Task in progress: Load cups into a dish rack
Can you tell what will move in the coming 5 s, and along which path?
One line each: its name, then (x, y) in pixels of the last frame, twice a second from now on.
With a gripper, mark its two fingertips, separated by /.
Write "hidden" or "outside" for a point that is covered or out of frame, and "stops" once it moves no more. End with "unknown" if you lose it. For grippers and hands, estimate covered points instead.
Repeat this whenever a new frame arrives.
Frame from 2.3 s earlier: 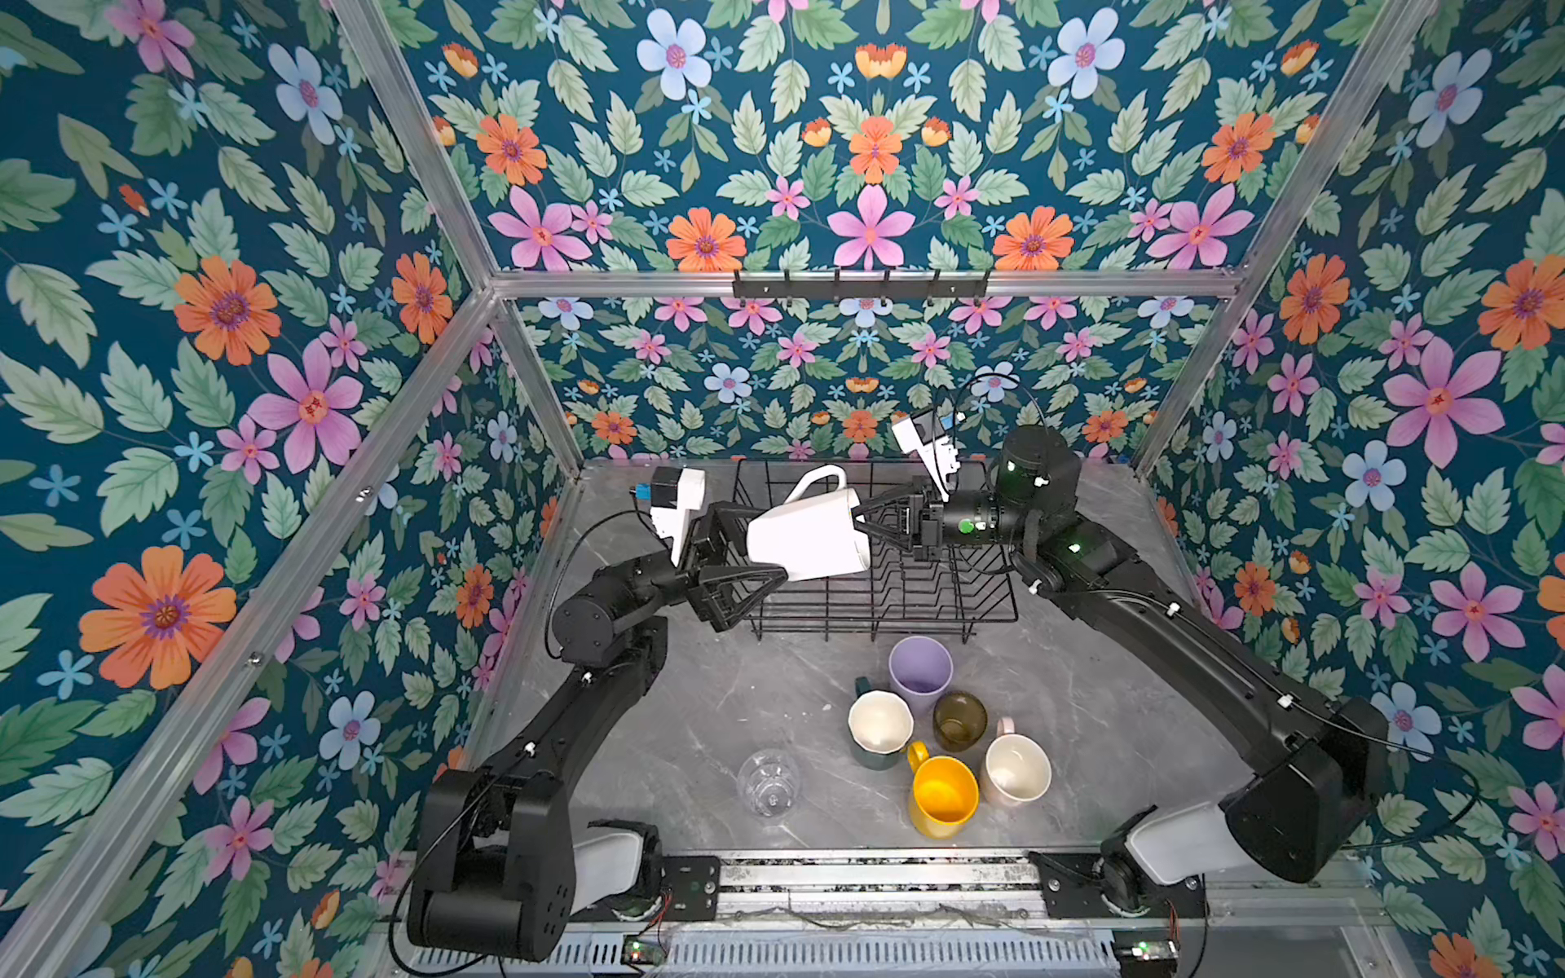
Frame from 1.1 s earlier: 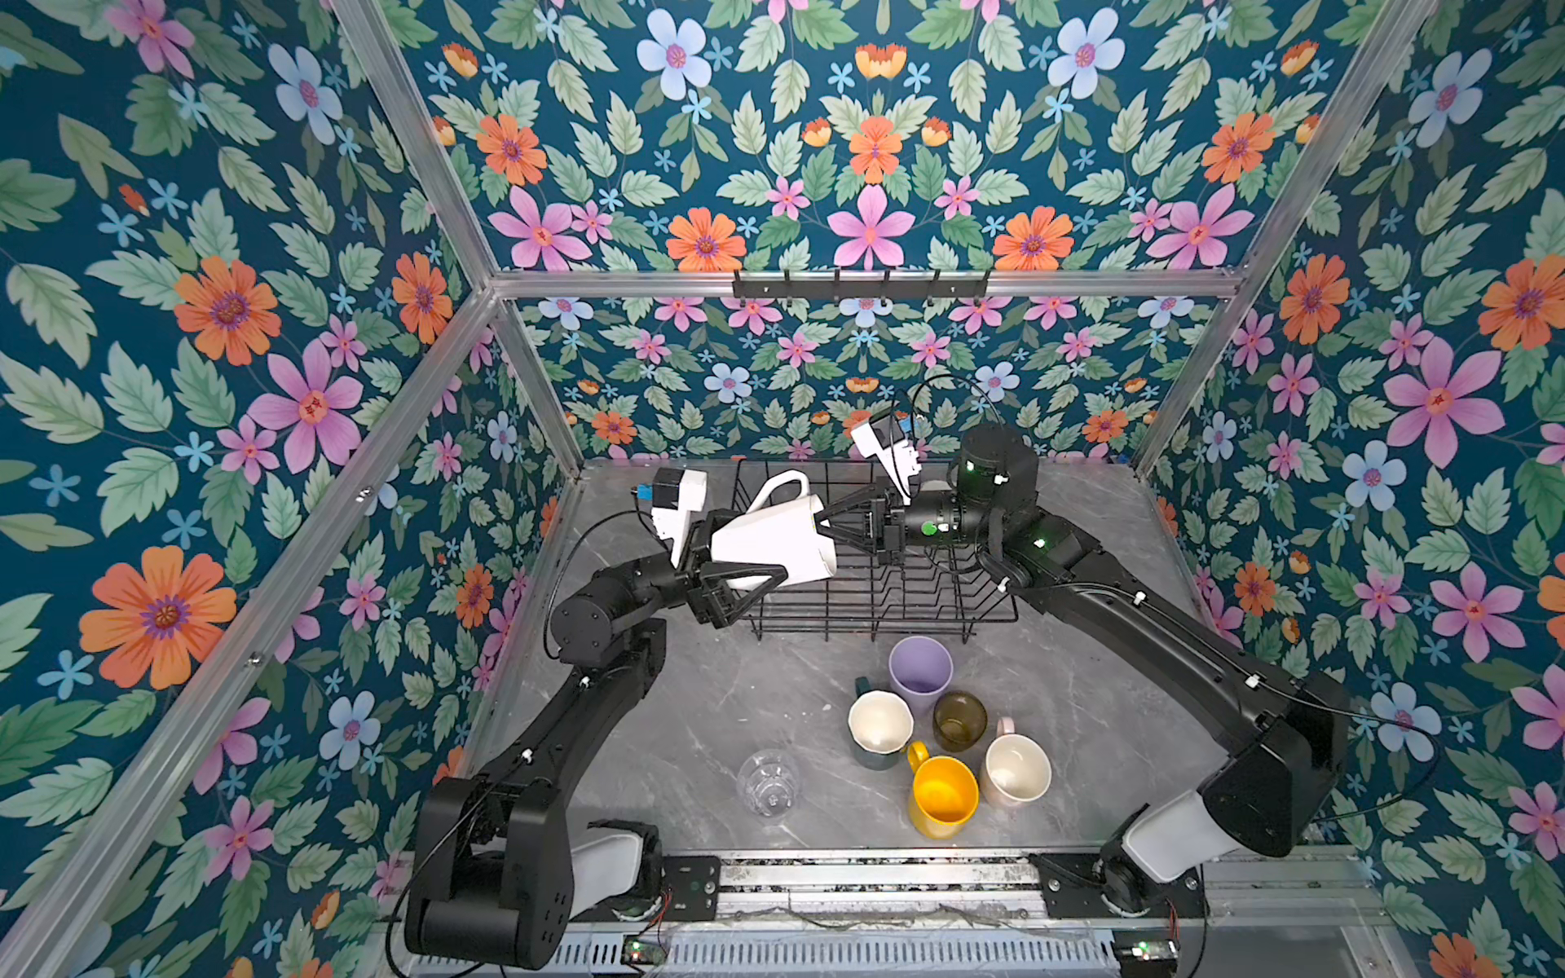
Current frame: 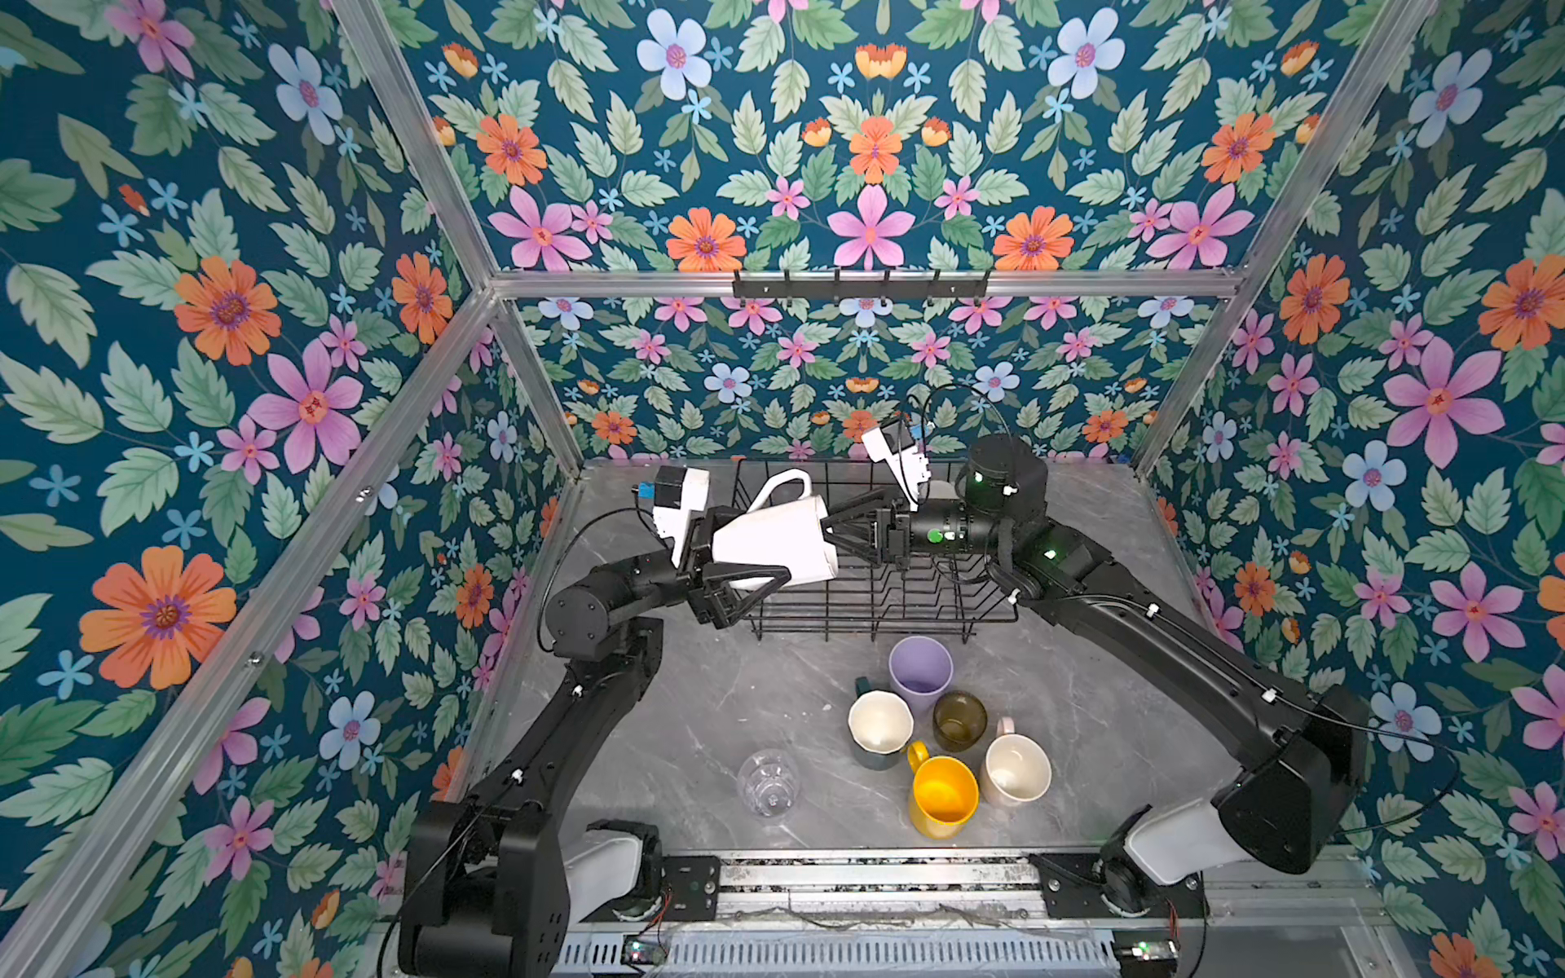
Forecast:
white mug with handle: (775, 538) (775, 477) (813, 458) (838, 457) (861, 462) hidden hidden hidden hidden hidden (902, 513)
robot's left gripper: (787, 523)/(786, 567) (772, 469)/(798, 497) (785, 462)/(829, 473) (817, 459)/(865, 469) (843, 465)/(889, 475) (858, 484)/(901, 494) (863, 496)/(906, 505) (863, 512)/(904, 521) stops
robot's right gripper: (816, 526)/(822, 515) (897, 528)/(933, 514) (968, 542)/(1026, 544) (984, 559)/(1047, 562) (987, 582)/(1048, 583) (985, 601)/(1045, 602) (985, 607)/(1045, 609) (985, 613)/(1044, 616) (985, 617)/(1043, 621) (1000, 603)/(1055, 618) (993, 584)/(1047, 600)

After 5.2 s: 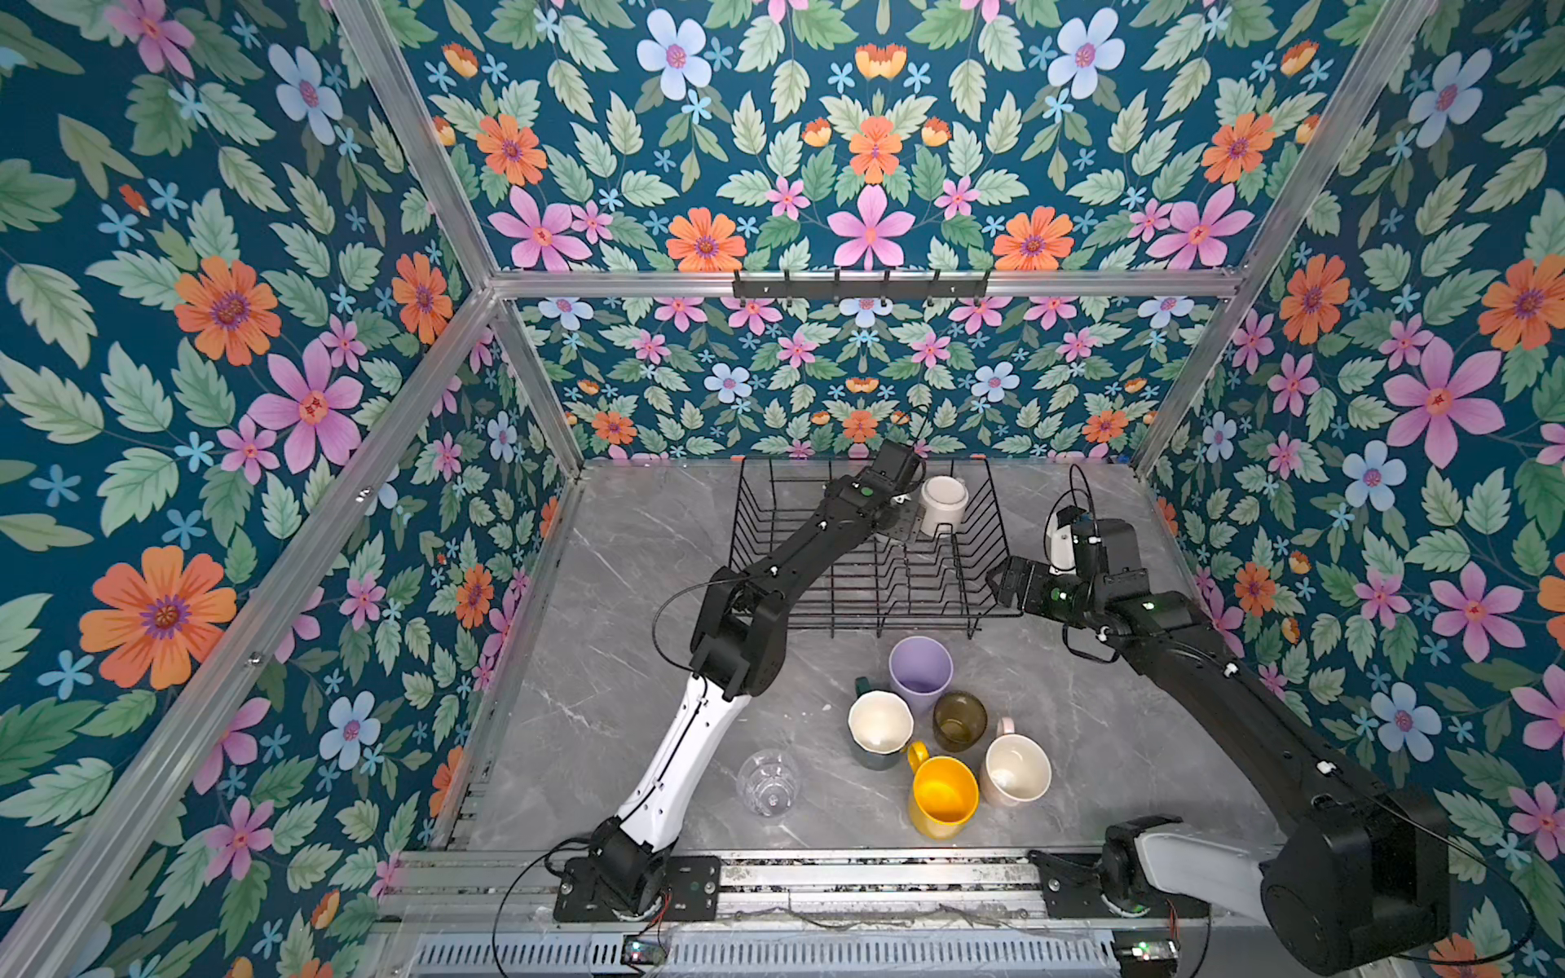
clear glass tumbler: (768, 782) (768, 782) (768, 782) (768, 782) (768, 782) (768, 782) (768, 782) (768, 782) (772, 769) (790, 726) (852, 644)
robot's left gripper: (873, 509)/(913, 523) (872, 503)/(920, 520) (869, 487)/(919, 505) (829, 456)/(888, 475) (701, 475)/(767, 482) (606, 518)/(676, 512) (586, 524)/(659, 515) (589, 514)/(660, 493) (582, 518)/(652, 494) (573, 522)/(642, 493) (617, 504)/(683, 488)
robot's right gripper: (988, 577)/(1040, 592) (987, 573)/(1039, 588) (988, 572)/(1040, 586) (987, 590)/(1035, 600) (931, 614)/(979, 604) (812, 701)/(854, 674) (778, 761)/(812, 738) (780, 772)/(801, 758) (790, 763)/(793, 761) (807, 734)/(810, 732) (886, 633)/(889, 633)

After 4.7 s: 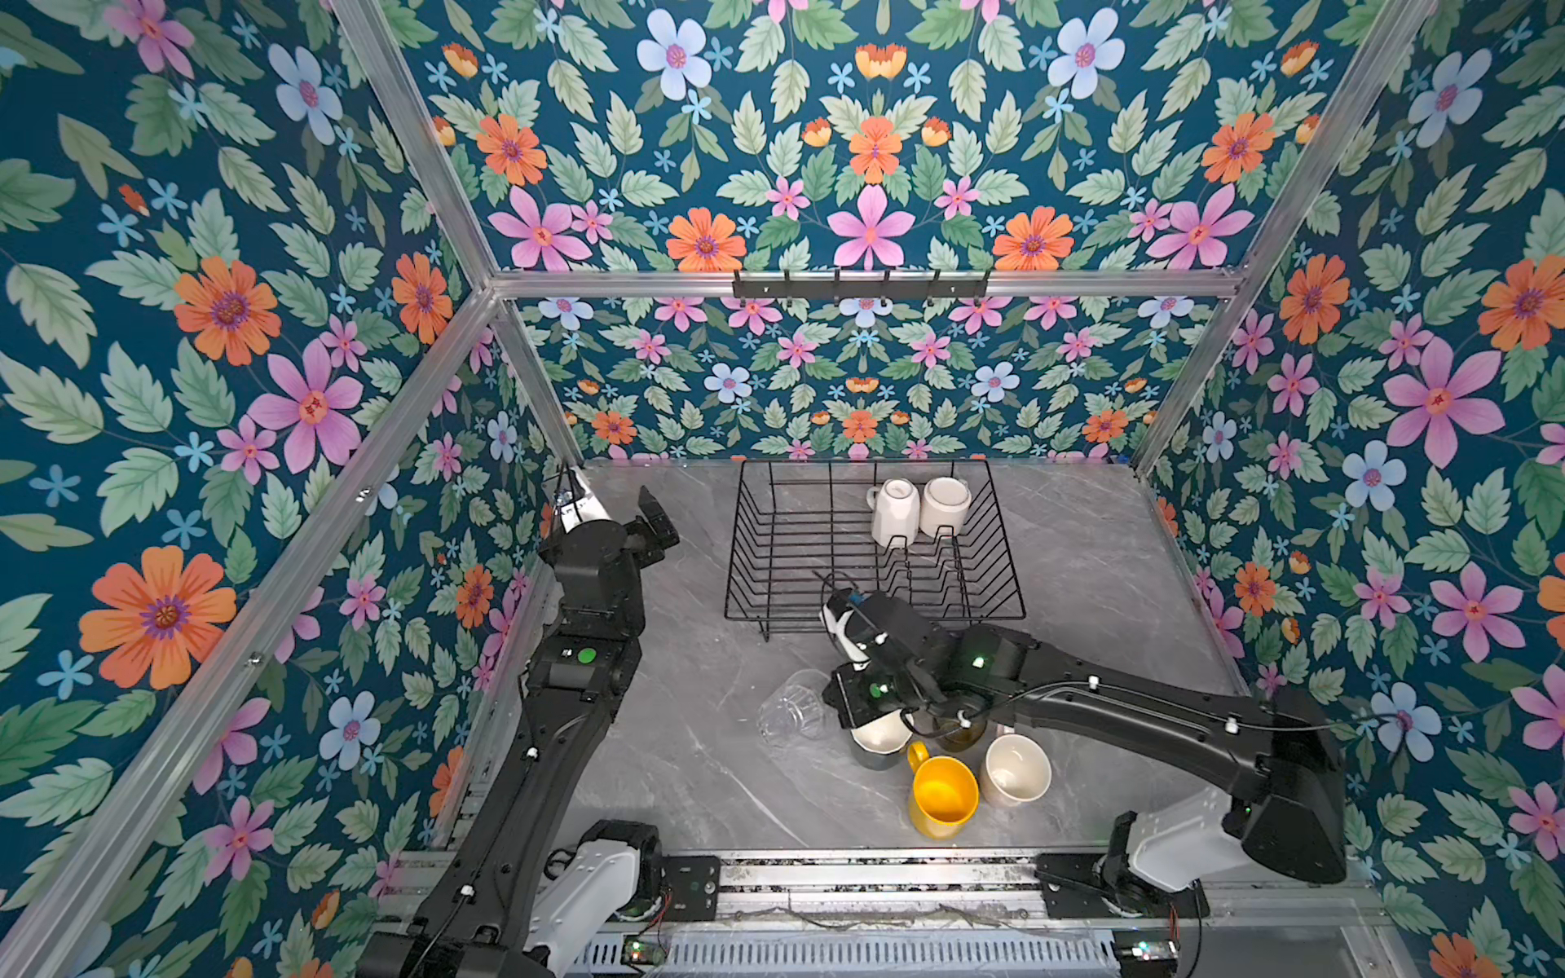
clear glass tumbler: (797, 709) (889, 601) (887, 550) (853, 544) (828, 542) (808, 541) (801, 547) (797, 545) (797, 545) (805, 538) (800, 502)
robot's left gripper: (577, 520)/(645, 492) (669, 491)/(729, 491) (772, 490)/(794, 527) (790, 500)/(805, 545) (805, 513)/(814, 563) (813, 521)/(818, 574) (816, 525)/(815, 573) (818, 525)/(813, 571) (818, 524)/(813, 569) (820, 524)/(818, 571) (799, 483)/(825, 513)
robot's right gripper: (827, 696)/(830, 695) (924, 594)/(927, 595) (921, 547)/(922, 548) (880, 539)/(881, 539) (855, 540)/(856, 540) (835, 538)/(836, 538) (825, 545)/(826, 545) (819, 543)/(819, 543) (820, 542)/(820, 543) (829, 542)/(832, 543) (884, 546)/(902, 548)

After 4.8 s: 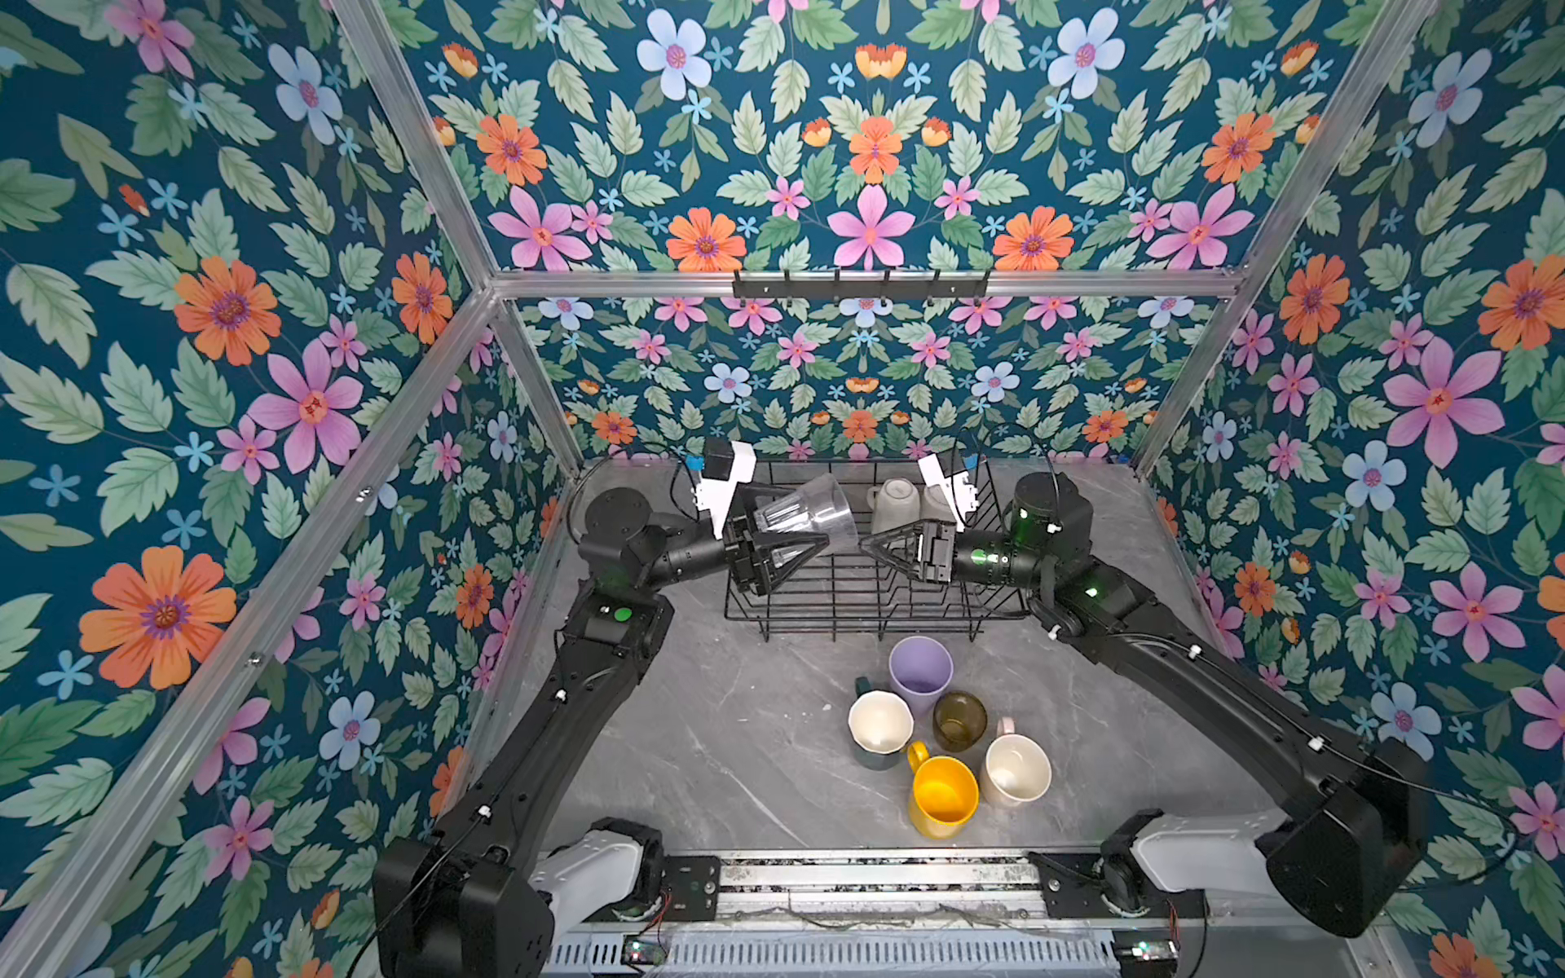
clear glass tumbler: (807, 516) (785, 474) (778, 469) hidden hidden hidden hidden hidden hidden hidden (782, 513)
robot's left gripper: (809, 496)/(826, 535) (775, 472)/(813, 488) (761, 472)/(804, 477) (761, 481)/(805, 488) (763, 496)/(804, 505) (763, 510)/(803, 519) (763, 521)/(803, 530) (765, 520)/(803, 528) (757, 510)/(805, 521) (749, 488)/(802, 499) (721, 450)/(782, 458)
robot's right gripper: (862, 543)/(870, 545) (931, 553)/(968, 557) (956, 568)/(1002, 572) (965, 581)/(1013, 584) (965, 586)/(1013, 590) (962, 594)/(1008, 599) (959, 598)/(1004, 604) (958, 598)/(1004, 605) (957, 599)/(1002, 605) (955, 598)/(1001, 606) (933, 635)/(971, 634)

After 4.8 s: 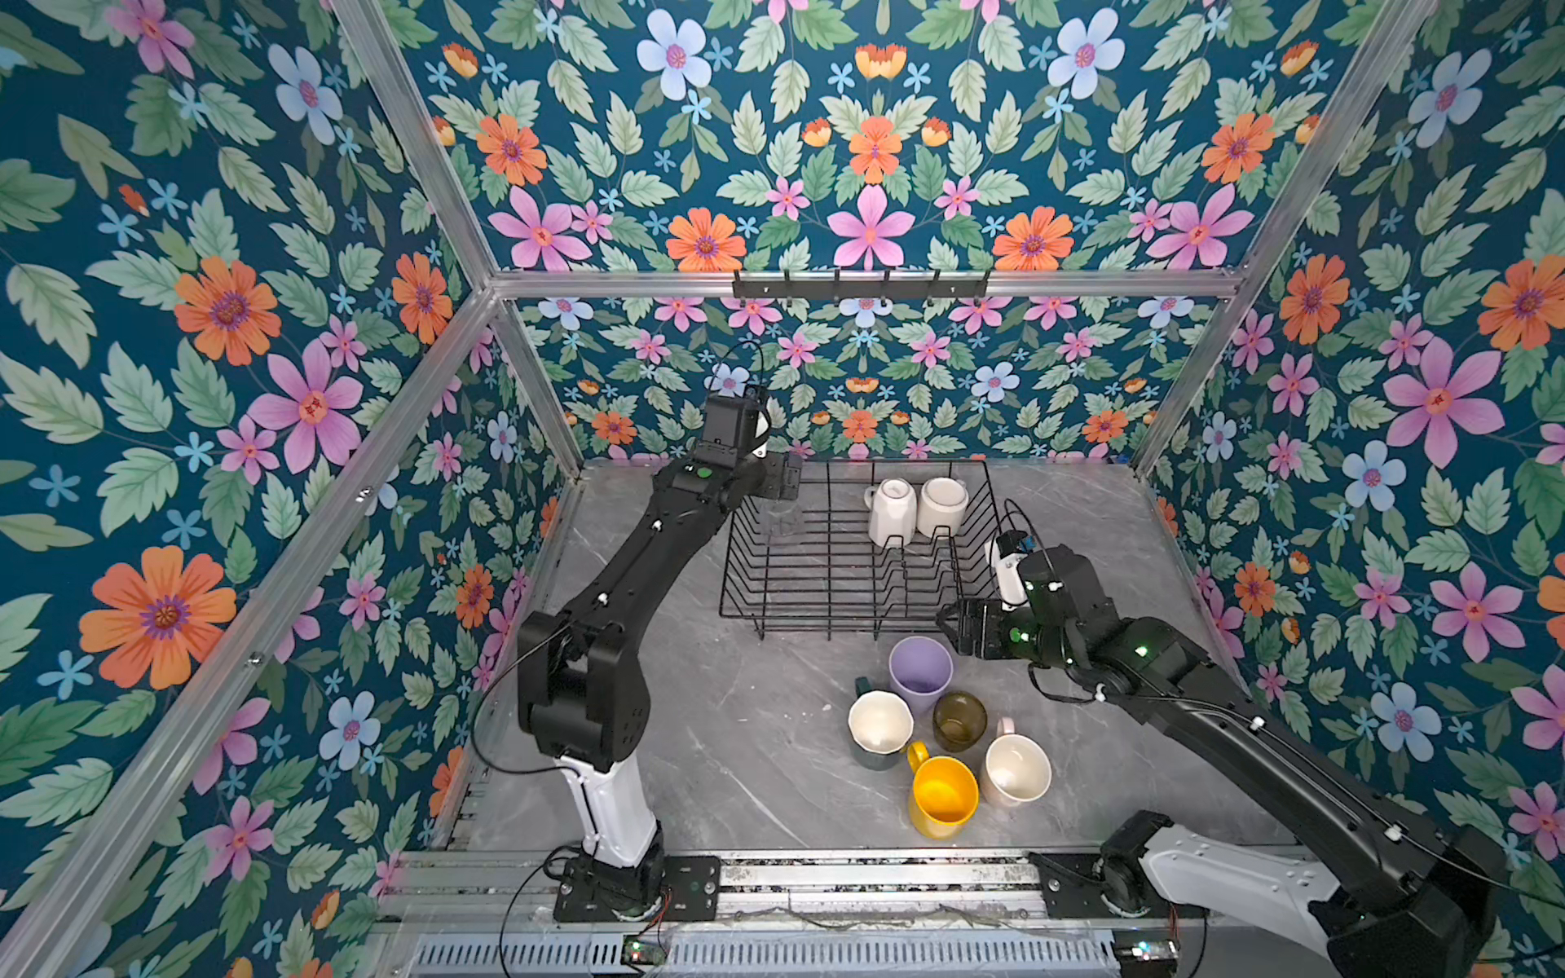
purple plastic cup: (919, 672) (919, 672) (919, 672) (916, 671) (920, 657) (935, 634) (956, 606) (923, 563) (910, 538) (884, 534) (868, 532)
robot's left gripper: (737, 459)/(795, 468) (704, 455)/(769, 459) (697, 452)/(763, 455) (694, 456)/(760, 458) (691, 455)/(758, 457) (687, 458)/(755, 459) (737, 450)/(797, 470) (808, 470)/(841, 517) (829, 488)/(847, 544) (837, 496)/(847, 555) (839, 500)/(845, 560)
robot's right gripper: (938, 618)/(983, 620) (934, 645)/(963, 644) (925, 653)/(948, 651) (931, 654)/(939, 653) (940, 643)/(944, 642) (964, 624)/(967, 624) (997, 605)/(1000, 606) (968, 563)/(969, 565) (955, 536)/(956, 537) (926, 529)/(926, 530) (911, 523)/(911, 524)

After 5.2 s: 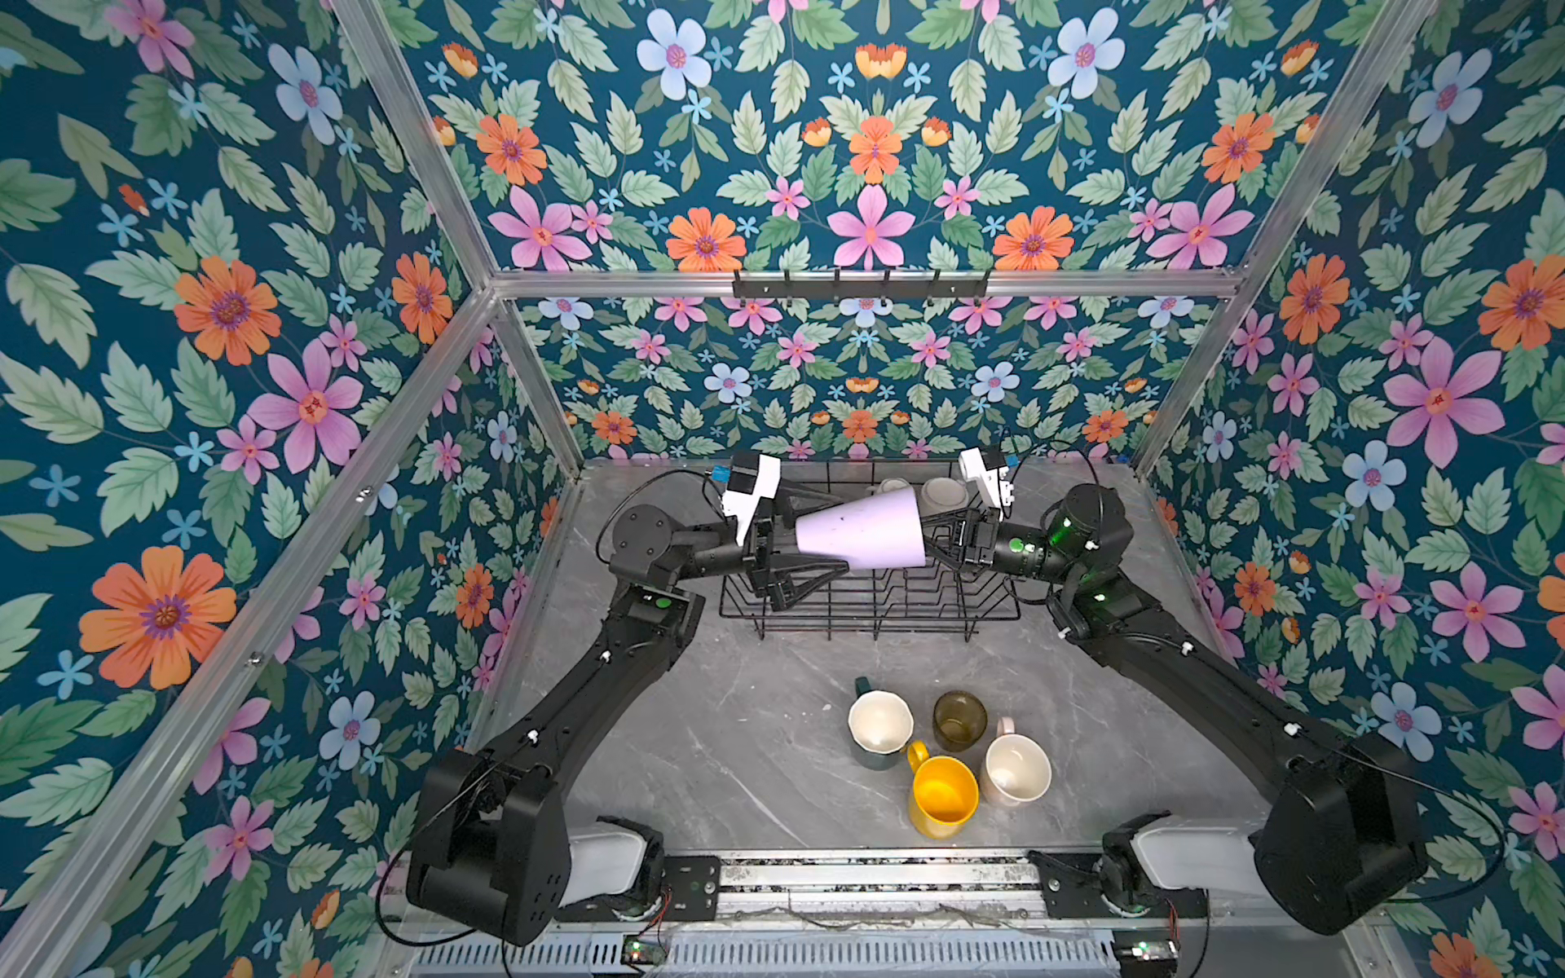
purple plastic cup: (863, 531) (851, 527) (845, 525) (843, 524) (840, 519) (842, 518) (844, 516) (832, 456) (831, 452) (833, 472) (836, 494)
robot's left gripper: (840, 500)/(845, 561) (840, 500)/(845, 561) (841, 501)/(845, 559) (840, 499)/(844, 559) (840, 501)/(843, 553) (837, 499)/(841, 537) (838, 501)/(841, 544) (812, 441)/(841, 464) (798, 442)/(837, 457) (806, 463)/(843, 478) (811, 485)/(846, 501)
robot's right gripper: (902, 525)/(902, 526) (886, 521)/(886, 522) (880, 521)/(879, 522) (876, 519)/(876, 520) (875, 518)/(874, 519) (875, 515)/(874, 515) (893, 515)/(890, 525) (959, 533)/(987, 546) (976, 551)/(1012, 565) (981, 577)/(1020, 588) (981, 588)/(1021, 601)

